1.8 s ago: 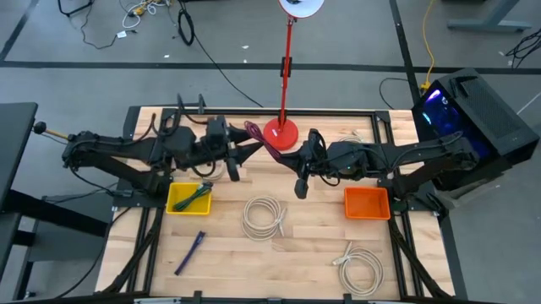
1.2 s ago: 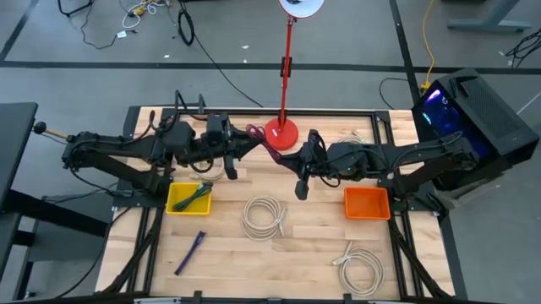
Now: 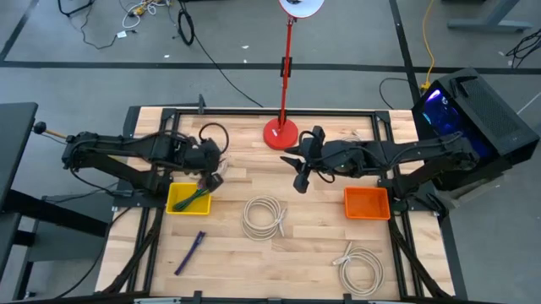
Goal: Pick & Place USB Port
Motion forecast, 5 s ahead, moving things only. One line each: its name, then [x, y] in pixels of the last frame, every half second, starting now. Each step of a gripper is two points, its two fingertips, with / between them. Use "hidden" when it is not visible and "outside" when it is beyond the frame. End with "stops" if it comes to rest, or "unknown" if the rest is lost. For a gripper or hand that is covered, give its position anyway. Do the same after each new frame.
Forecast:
maroon cable bundle: [205, 175] [196, 185] [189, 195] stops
robot's left gripper: [216, 165]/[216, 166] [201, 178]/[202, 179] [198, 185]/[198, 187] [196, 189]/[196, 190] [195, 190]/[197, 194] [198, 185]/[202, 192] [192, 210]/[196, 218] [173, 236]/[179, 244] [180, 255]/[186, 261] [186, 255]/[193, 260] [191, 256]/[192, 257]
robot's right gripper: [281, 157]/[283, 150] [281, 156]/[283, 150] [281, 157]/[283, 150] [281, 157]/[283, 150] [281, 157]/[283, 150] [281, 157]/[283, 150] [281, 157]/[284, 151] [281, 157]/[284, 151] [281, 159]/[284, 152] [282, 165]/[285, 158] [283, 169]/[285, 162]

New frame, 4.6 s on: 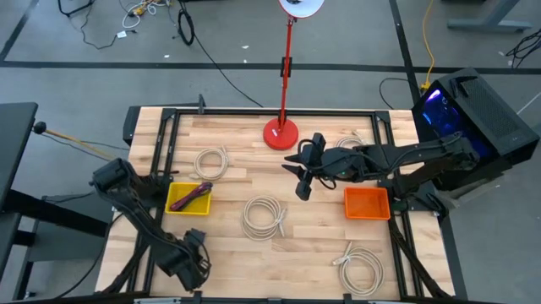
blue cable bundle: hidden hidden [183, 233] [182, 213] [183, 198] [183, 193] [183, 191] [186, 191] stops
robot's left gripper: [186, 254]/[193, 260] [191, 255]/[191, 255] [183, 242]/[184, 243] [185, 207]/[186, 207] [187, 192]/[187, 193] [185, 192]/[186, 193] [185, 189]/[185, 189] [184, 189]/[186, 192] [185, 187]/[186, 190] [191, 166]/[193, 169] [194, 158]/[195, 161]

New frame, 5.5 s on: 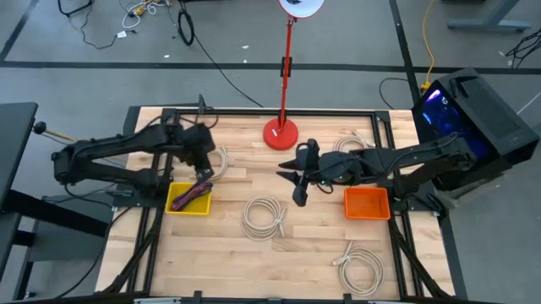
white coiled cable: [211, 164] [211, 164] [211, 164] [211, 164] [212, 157] [215, 144] [225, 117] [236, 130] [241, 134] stops
robot's left gripper: [210, 163]/[212, 167] [216, 168]/[219, 172] [219, 169]/[221, 173] [219, 168]/[222, 173] [221, 173]/[222, 175] [230, 164]/[231, 165] [237, 133]/[237, 134] [247, 148]/[248, 149] [254, 150]/[255, 152] stops
robot's right gripper: [277, 173]/[279, 166] [272, 188]/[274, 181] [269, 188]/[270, 182] [269, 188]/[270, 181] [269, 188]/[270, 181] [270, 177]/[271, 170] [267, 159]/[269, 154] [259, 143]/[260, 139] [255, 148]/[256, 143] stops

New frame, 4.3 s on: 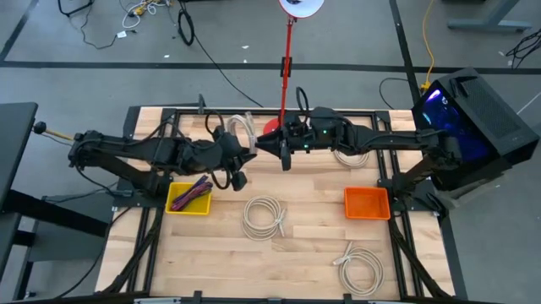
white coiled cable: [241, 134] [242, 135] [243, 135] [246, 132] [277, 131] [340, 166] [361, 191] [367, 201] [370, 204] stops
robot's left gripper: [255, 151]/[256, 152] [256, 152]/[257, 153] [256, 149]/[259, 156] [253, 147]/[257, 156] [233, 141]/[238, 149] stops
robot's right gripper: [255, 147]/[255, 142] [254, 147]/[255, 144] [255, 145]/[255, 144] [256, 141]/[256, 140] [285, 141]/[285, 141] [349, 177]/[349, 176] [368, 194]/[368, 194] [378, 214]/[378, 213] [372, 211]/[372, 210] [374, 211]/[375, 210] [377, 210]/[377, 210]

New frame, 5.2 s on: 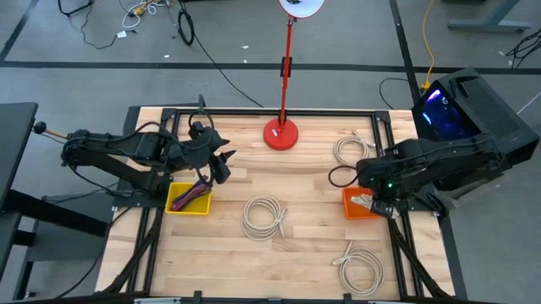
white coiled cable: [374, 205] [367, 202] [362, 203] stops
white coiled cable: [353, 150] [353, 150] [353, 150] [353, 150] [353, 150] [353, 150] [353, 150] [353, 150] [353, 150] [354, 151] [362, 158]
robot's right gripper: [378, 210]/[378, 210] [370, 208]/[370, 207] [364, 209]/[364, 208] [365, 210]/[366, 204] [358, 200]/[360, 195] [346, 168]/[349, 162] [347, 167]/[351, 161] [347, 170]/[351, 163] [338, 166]/[343, 159] [341, 166]/[342, 164] [358, 168]/[359, 167]

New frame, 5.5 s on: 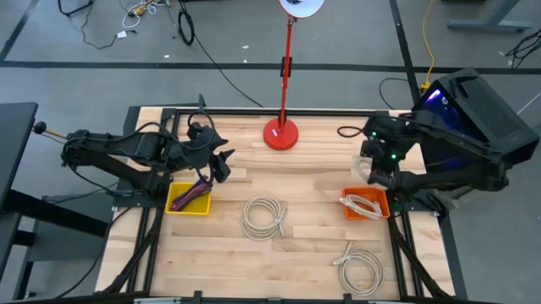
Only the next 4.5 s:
white coiled cable: [374, 171] [370, 193] [371, 204] [370, 205] stops
robot's left gripper: [229, 142]/[234, 150] [229, 141]/[234, 150] [229, 141]/[234, 149] [229, 141]/[234, 149] [228, 141]/[234, 149] [228, 142]/[233, 150] [228, 142]/[233, 150] [228, 142]/[233, 150] [228, 142]/[233, 150] [235, 160]/[239, 168]
robot's right gripper: [368, 183]/[368, 182] [370, 203]/[370, 202] [371, 214]/[371, 213] [366, 216]/[366, 216] [366, 218]/[366, 217] [366, 217]/[366, 214] [366, 214]/[367, 211] [365, 212]/[366, 207] [338, 206]/[339, 201] [297, 194]/[294, 188]

